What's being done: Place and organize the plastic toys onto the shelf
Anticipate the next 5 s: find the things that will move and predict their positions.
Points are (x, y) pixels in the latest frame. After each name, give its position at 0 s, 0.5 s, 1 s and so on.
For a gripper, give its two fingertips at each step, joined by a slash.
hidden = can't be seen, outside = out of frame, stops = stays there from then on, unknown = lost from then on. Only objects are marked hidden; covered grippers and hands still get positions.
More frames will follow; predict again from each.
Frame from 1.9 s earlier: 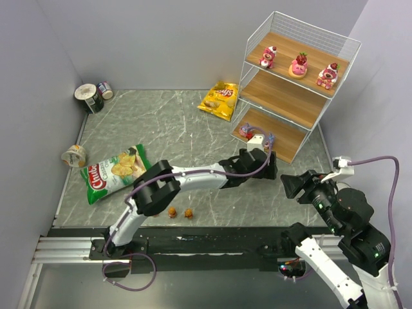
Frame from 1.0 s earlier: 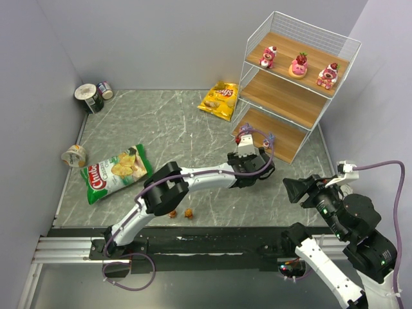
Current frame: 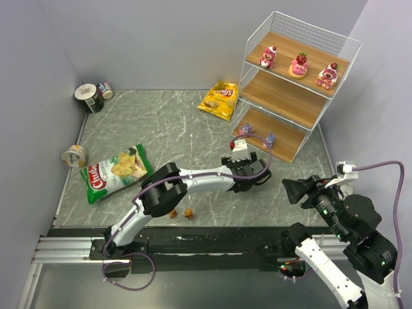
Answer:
robot's left gripper: (231, 170)/(250, 166) (232, 170)/(246, 167) (241, 167)/(254, 167) (265, 157)/(277, 160) (273, 153)/(284, 157) (277, 154)/(288, 159) (280, 151)/(290, 156) (281, 149)/(291, 154) (279, 149)/(292, 155) (277, 150)/(291, 158) (268, 158)/(284, 167)

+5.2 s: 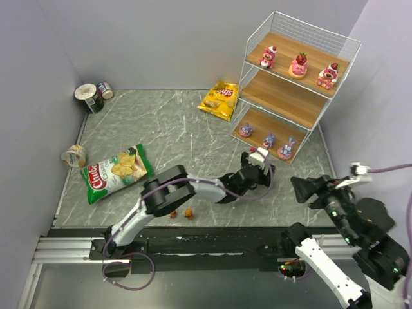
robot's left gripper: (257, 163)/(274, 171) (224, 156)/(247, 157) (196, 170)/(219, 169) (188, 171)/(210, 167) (182, 174)/(204, 169) (173, 178)/(194, 171) (184, 193)/(204, 192) (179, 210)/(198, 210) (182, 212)/(196, 212) (185, 212)/(198, 213) (187, 212)/(194, 212)
robot's right gripper: (291, 174)/(307, 175) (326, 157)/(339, 157) (320, 157)/(332, 156) (312, 158)/(323, 156) (290, 160)/(302, 158) (253, 177)/(259, 174) (247, 175)/(255, 173) (247, 176)/(256, 173) stops

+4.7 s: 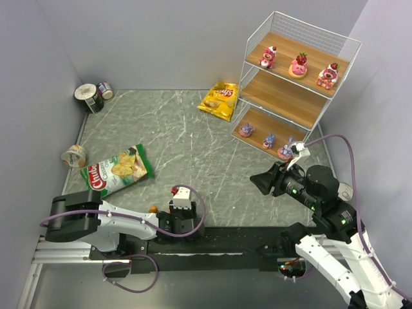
robot's left gripper: (186, 212)/(196, 212) (188, 211)/(195, 211) (217, 159)/(224, 159) (248, 114)/(255, 114) (254, 107)/(262, 109) (253, 100)/(260, 101) (250, 97)/(257, 98) (251, 95)/(258, 96) (251, 95)/(258, 96) (249, 96)/(256, 97) (247, 98)/(255, 99)
robot's right gripper: (249, 176)/(258, 174) (251, 176)/(260, 174) (263, 170)/(272, 167) (274, 172)/(285, 167) (279, 175)/(291, 169) (279, 175)/(291, 169) (279, 175)/(291, 168) (278, 175)/(291, 169) stops

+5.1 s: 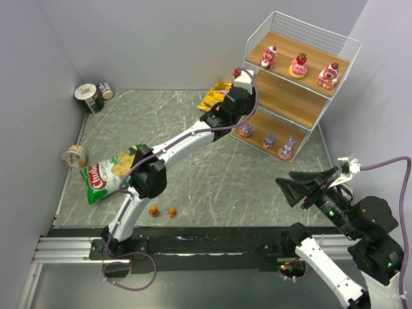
small orange bear toy: hidden (249, 147) (255, 157) hidden hidden hidden (256, 157) stops
robot's left gripper: (246, 98)/(255, 100) (248, 99)/(253, 100) (233, 125)/(246, 128) (188, 145)/(211, 142) (161, 145)/(184, 139) (171, 162)/(192, 161) (166, 153)/(186, 151) (159, 153)/(179, 150) stops
robot's right gripper: (275, 175)/(288, 169) (274, 175)/(288, 169) (257, 174)/(272, 171) (233, 176)/(249, 177) (228, 170)/(245, 179) (245, 159)/(249, 173) (257, 159)/(260, 172) (256, 157)/(258, 169) (257, 152)/(257, 164) (257, 152)/(258, 163) (258, 156)/(259, 162)

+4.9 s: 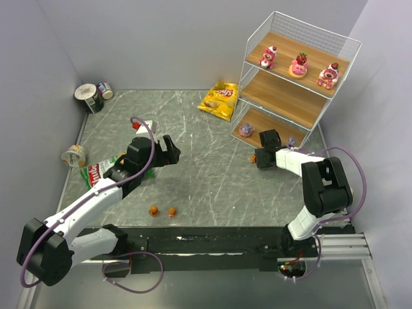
robot's left gripper: (159, 152)/(179, 150) (158, 153)/(178, 151) (154, 153)/(174, 151) (156, 156)/(176, 155) (157, 160)/(177, 160) (159, 160)/(179, 160) (161, 159)/(181, 159) stops
robot's right gripper: (258, 155)/(259, 162) (260, 156)/(262, 163) (257, 159)/(262, 164) (272, 125)/(280, 128) (281, 110)/(290, 113) (290, 112)/(299, 115) (300, 113)/(308, 117) (301, 111)/(308, 115) stops

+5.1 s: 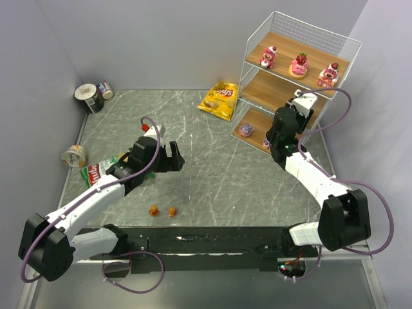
robot's left gripper: (164, 161)/(183, 160) (164, 161)/(183, 160) (164, 160)/(183, 160) (162, 159)/(182, 158) (146, 155)/(166, 150) (129, 158)/(150, 150) (125, 159)/(145, 149) stops
robot's right gripper: (302, 110)/(310, 115) (299, 111)/(312, 119) (296, 108)/(315, 120) (279, 110)/(301, 118) (231, 127)/(251, 130) (178, 191)/(197, 185) (163, 209)/(179, 208) (164, 212)/(178, 212) (168, 211)/(176, 210) (197, 190)/(203, 190) (205, 175)/(211, 173)

